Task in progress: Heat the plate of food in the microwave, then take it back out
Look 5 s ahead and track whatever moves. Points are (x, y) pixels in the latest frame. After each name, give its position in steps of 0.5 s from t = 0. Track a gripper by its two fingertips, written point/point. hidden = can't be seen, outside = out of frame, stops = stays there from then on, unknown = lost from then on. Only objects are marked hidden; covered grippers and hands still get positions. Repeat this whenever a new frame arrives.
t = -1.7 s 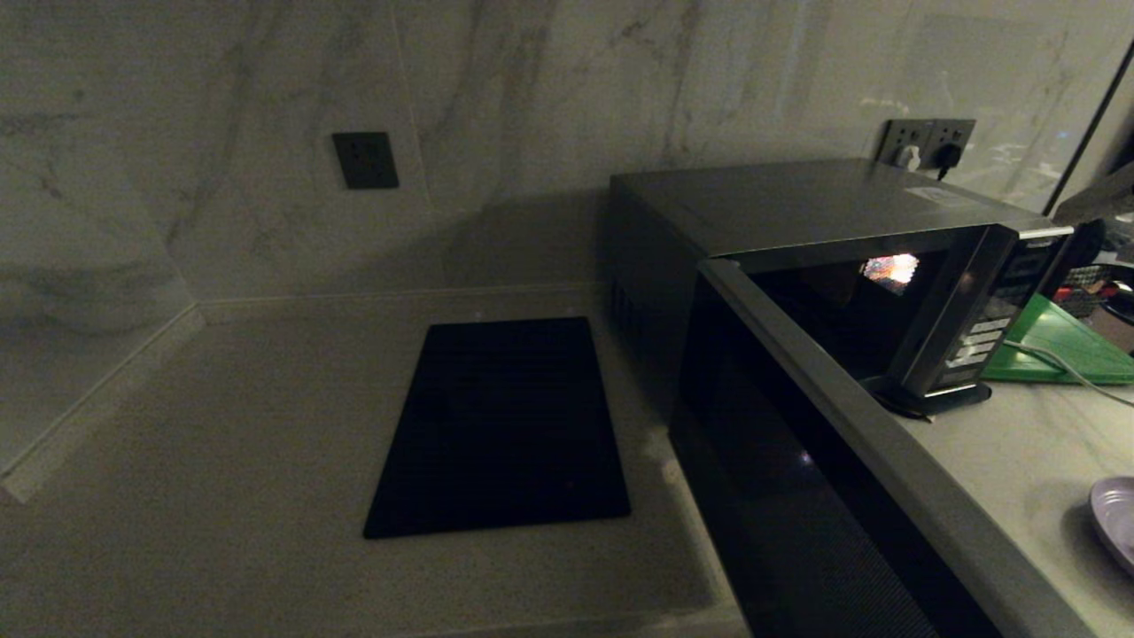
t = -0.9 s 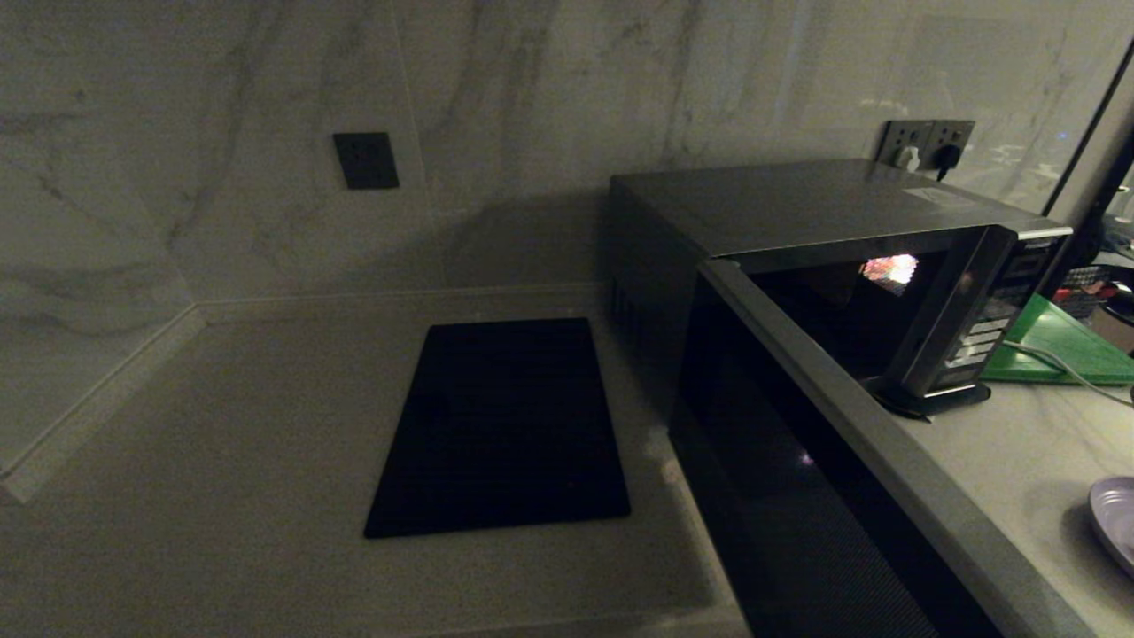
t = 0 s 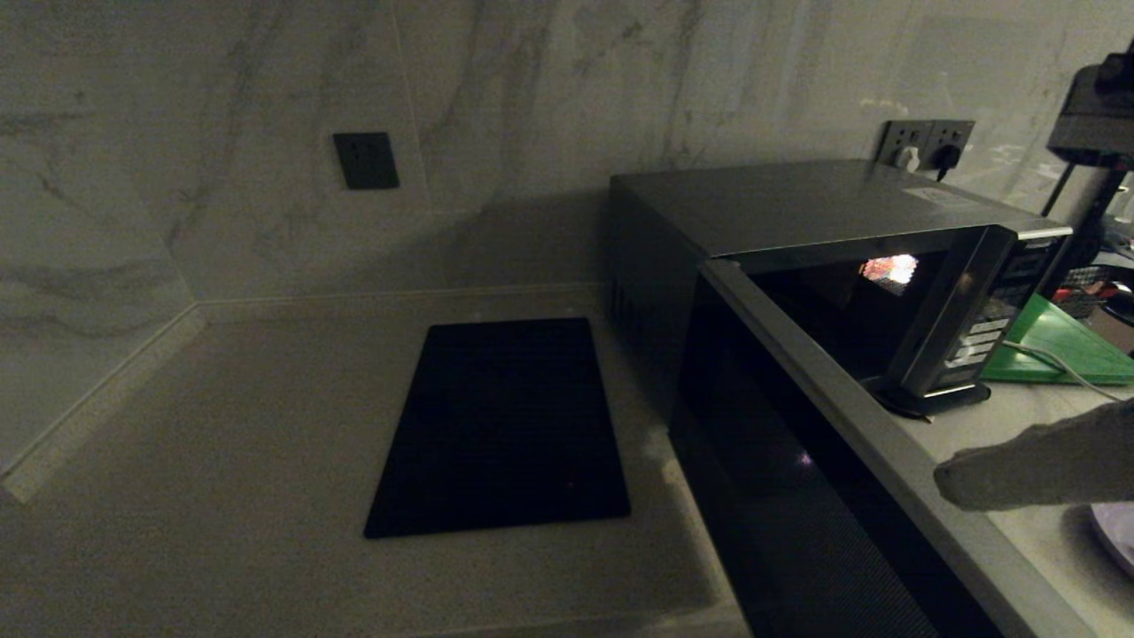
black glass microwave door: (854, 496) (854, 496) (868, 471) (882, 445) (895, 416) (887, 376) (851, 345) (850, 343) (846, 338) stops
robot gripper: (941, 487)/(937, 471) (928, 555)/(924, 539) (944, 497)/(945, 486) (962, 430)/(968, 423) (980, 365)/(991, 362) (986, 313)/(997, 311) (960, 277)/(970, 277) (951, 271)/(962, 271) (940, 264)/(951, 264) (935, 257)/(946, 257) (1019, 236)/(1030, 236)

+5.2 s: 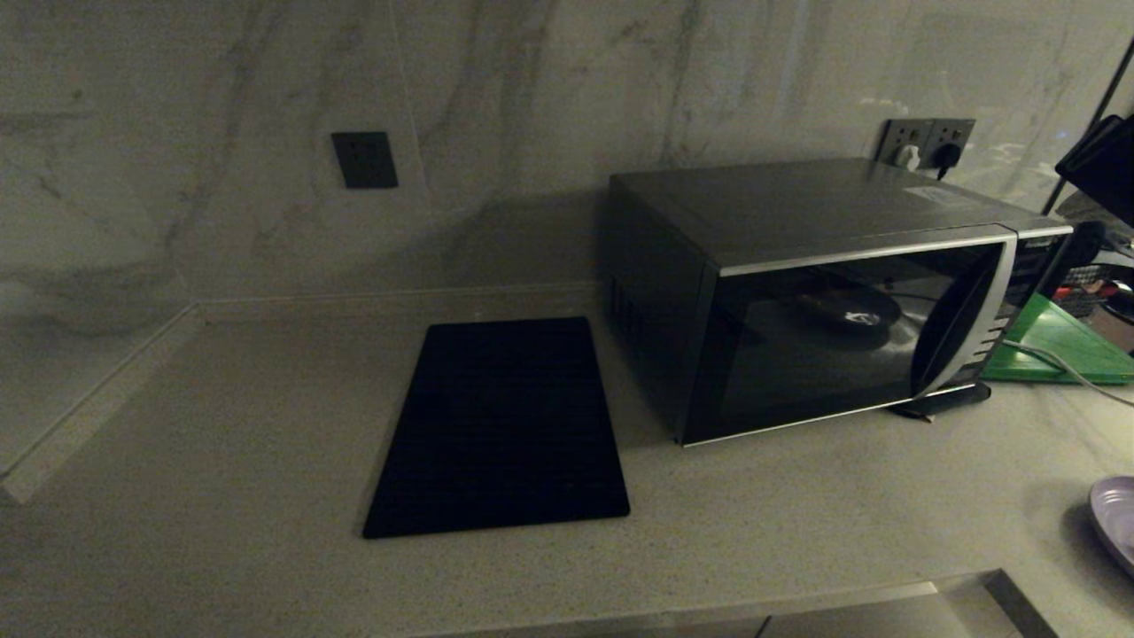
black glass microwave door: (843, 335) (843, 335) (843, 335) (843, 335) (843, 335) (843, 335) (843, 335) (839, 334) (824, 331) (814, 329) (808, 327)
robot gripper: (1081, 222)/(1091, 222) outside outside outside (975, 360)/(978, 354) (830, 299)/(840, 299) (794, 294)/(805, 294) (770, 288)/(781, 288) (746, 284)/(757, 284) (731, 278)/(741, 278) (725, 268)/(735, 268)

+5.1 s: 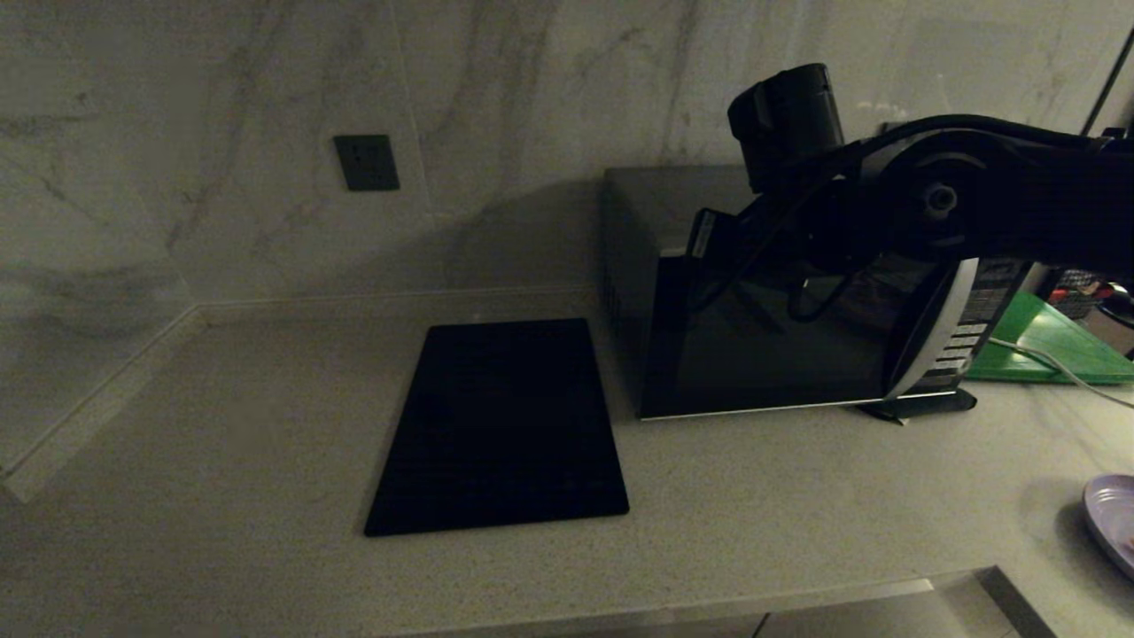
robot gripper: (723, 266)/(734, 266) (809, 250)/(820, 250) (1010, 250)/(1021, 250) outside outside outside outside outside outside outside outside

